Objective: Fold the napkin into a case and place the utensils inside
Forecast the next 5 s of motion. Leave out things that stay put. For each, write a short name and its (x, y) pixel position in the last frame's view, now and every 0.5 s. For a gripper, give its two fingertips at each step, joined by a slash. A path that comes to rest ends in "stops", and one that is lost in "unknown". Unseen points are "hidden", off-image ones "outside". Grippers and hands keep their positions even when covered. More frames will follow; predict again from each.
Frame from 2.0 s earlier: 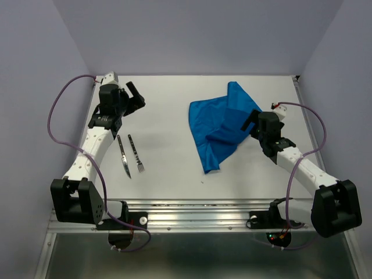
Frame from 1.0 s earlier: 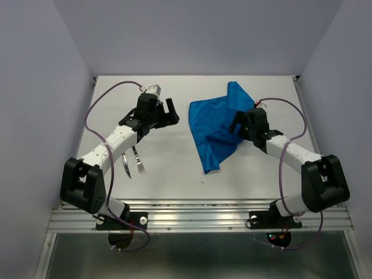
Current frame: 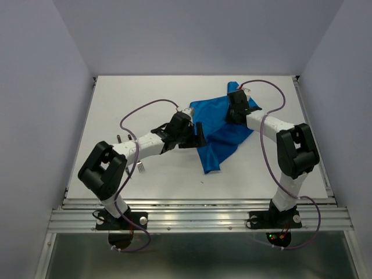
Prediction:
blue cloth napkin: (221, 124) (222, 124) (223, 124) (223, 124) (222, 124) (222, 124) (222, 124) (221, 124) (220, 117) (215, 114) (209, 116)
robot's left gripper: (194, 144)/(207, 144) (210, 150)/(222, 151) (213, 153)/(222, 153) (217, 155)/(217, 155) (209, 139)/(209, 139) (199, 130)/(199, 130) (208, 136)/(223, 136) (212, 142)/(215, 142) (204, 99)/(204, 99) (187, 123)/(198, 125) (165, 122)/(176, 121)
robot's right gripper: (230, 119)/(230, 119) (233, 123)/(233, 123) (235, 125)/(235, 125) (237, 120)/(237, 120) (239, 118)/(239, 118) (239, 116)/(239, 116) (240, 116)/(240, 116) (241, 116)/(241, 116) (243, 95)/(243, 95) (244, 126)/(251, 130) (245, 129)/(256, 135)

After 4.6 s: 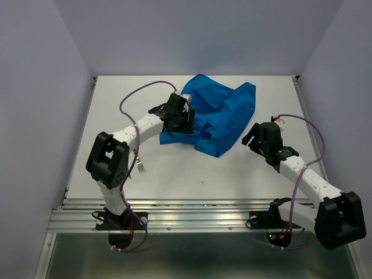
blue cloth napkin: (213, 114) (208, 116) (206, 117) (207, 117) stops
robot's left gripper: (181, 130)/(193, 132) (154, 125)/(166, 122) (144, 138)/(156, 132) (151, 133)/(151, 133) (154, 132)/(154, 132) (155, 131)/(155, 131) (155, 133)/(156, 133) (154, 137)/(158, 136) (152, 139)/(162, 135) (156, 139)/(161, 136) (158, 138)/(158, 138)
robot's right gripper: (244, 138)/(255, 144) (244, 131)/(255, 137) (241, 133)/(252, 138) (239, 134)/(250, 139) (207, 137)/(219, 136) (208, 140)/(215, 139) (213, 140)/(215, 139) (216, 139)/(216, 139) (218, 140)/(218, 140) (218, 139)/(218, 139) (223, 138)/(223, 138)

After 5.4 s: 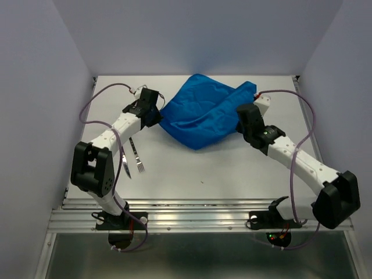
blue cloth napkin: (207, 110) (209, 106) (221, 95) (216, 102) (211, 124) (212, 136) (210, 128) (217, 94) (214, 86) (215, 121) (208, 150)
robot's left gripper: (158, 120)/(158, 120) (156, 97)/(156, 97) (140, 48)/(140, 48) (123, 41)/(123, 41) (157, 69)/(157, 69) (163, 84)/(163, 84) (163, 82)/(163, 82) (155, 60)/(155, 60) (129, 46)/(129, 46) (143, 65)/(143, 65) (160, 100)/(160, 100)
robot's right gripper: (243, 122)/(243, 122) (266, 101)/(266, 101) (307, 58)/(307, 58) (328, 57)/(328, 57) (273, 70)/(273, 70) (260, 85)/(260, 85) (256, 80)/(256, 80) (283, 54)/(283, 54) (318, 54)/(318, 54) (300, 71)/(300, 71) (264, 100)/(264, 100)

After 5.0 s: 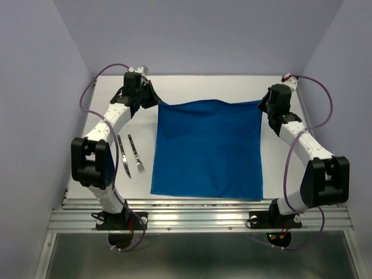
blue cloth napkin: (208, 150) (208, 137) (208, 143) (207, 148) (207, 151) stops
robot's left gripper: (160, 100)/(160, 100) (163, 92)/(163, 92) (160, 109)/(160, 109) (160, 123)/(160, 123) (158, 127)/(158, 127) (157, 131)/(157, 131) (158, 140)/(158, 140) (158, 148)/(158, 148) (159, 156)/(161, 155) (148, 142)/(164, 138) (162, 150)/(169, 148)
robot's right gripper: (264, 100)/(264, 100) (256, 92)/(256, 92) (259, 106)/(259, 106) (258, 133)/(258, 133) (260, 144)/(260, 144) (263, 147)/(263, 147) (263, 148)/(263, 148) (263, 151)/(263, 151) (262, 156)/(264, 158) (254, 149)/(263, 157) (248, 153)/(252, 157)

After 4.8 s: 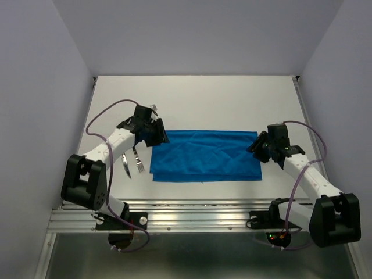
blue cloth napkin: (206, 156) (208, 151) (208, 144) (209, 136) stops
robot's left gripper: (160, 144)/(168, 141) (166, 144)/(173, 141) (167, 124)/(175, 121) (148, 130)/(159, 126) (151, 142)/(158, 139) (156, 141)/(156, 141) (156, 134)/(156, 134) (159, 134)/(159, 134) stops
robot's right gripper: (247, 150)/(253, 154) (247, 151)/(250, 153) (248, 133)/(252, 136) (254, 147)/(259, 150) (253, 149)/(258, 153) (254, 150)/(259, 154) (254, 155)/(260, 159) (255, 153)/(259, 156) (254, 155)/(257, 157) (256, 155)/(256, 155) (259, 150)/(259, 150)

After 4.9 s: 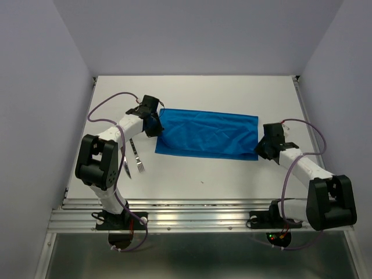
robot's left gripper: (160, 134)/(160, 134) (163, 132)/(163, 132) (163, 131)/(163, 131) (157, 145)/(169, 141) (169, 113)/(178, 111) (197, 119)/(200, 118) (200, 118)/(203, 117) (199, 119)/(202, 118) (198, 119)/(202, 117) (181, 114)/(184, 113) (168, 111)/(172, 110)
robot's right gripper: (257, 151)/(257, 151) (263, 145)/(263, 145) (264, 145)/(264, 145) (259, 155)/(265, 160) (250, 133)/(256, 137) (219, 116)/(220, 116) (214, 115)/(215, 116) (234, 119)/(236, 120) (254, 123)/(256, 124) stops

